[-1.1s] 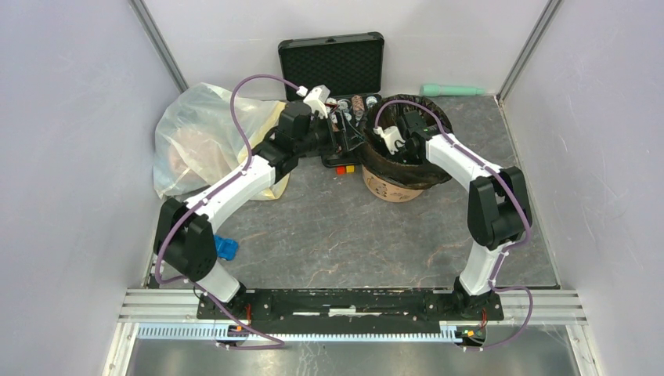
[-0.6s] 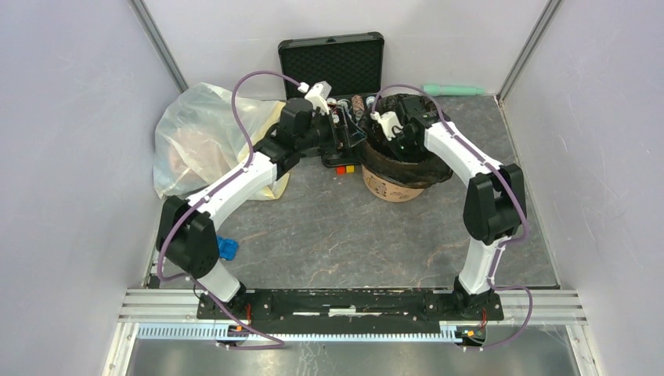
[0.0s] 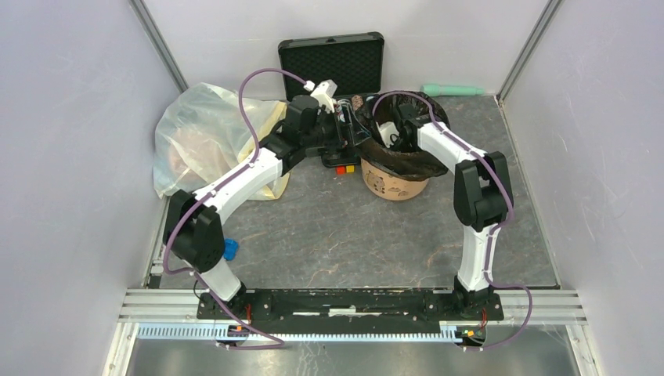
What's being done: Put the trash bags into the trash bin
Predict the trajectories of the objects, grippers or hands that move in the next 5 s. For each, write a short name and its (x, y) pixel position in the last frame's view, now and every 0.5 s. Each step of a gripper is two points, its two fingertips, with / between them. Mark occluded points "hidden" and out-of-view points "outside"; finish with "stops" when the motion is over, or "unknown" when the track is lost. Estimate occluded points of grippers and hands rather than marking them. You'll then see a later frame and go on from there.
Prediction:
robot's left gripper: (351, 136)/(370, 134) (353, 137)/(372, 136) (351, 137)/(370, 136) (344, 133)/(364, 133) (335, 142)/(355, 142) (315, 154)/(335, 157) (293, 175)/(315, 178) (289, 181)/(311, 185) (289, 182)/(311, 185) (288, 188)/(310, 191) (283, 205)/(305, 207)
robot's right gripper: (401, 177)/(401, 177) (403, 173)/(403, 173) (405, 187)/(405, 187) (403, 163)/(403, 163) (414, 143)/(417, 141) (383, 175)/(403, 150) (378, 178)/(392, 160) (373, 167)/(374, 165) (359, 174)/(372, 157) (389, 154)/(419, 133) (430, 190)/(464, 186)

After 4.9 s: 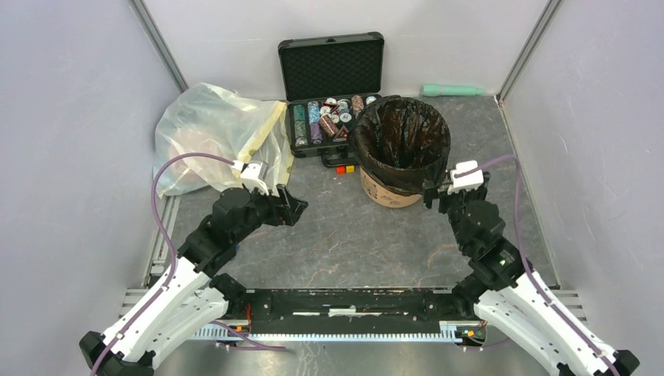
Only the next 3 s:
robot's left gripper: (284, 198)/(306, 201) (277, 207)/(300, 208) (267, 197)/(293, 194) (264, 187)/(291, 186) (238, 189)/(265, 187) (232, 186)/(259, 183) (234, 179)/(261, 177)
robot's right gripper: (425, 179)/(460, 172) (431, 200)/(464, 201) (442, 200)/(473, 201) (446, 181)/(477, 183) stops

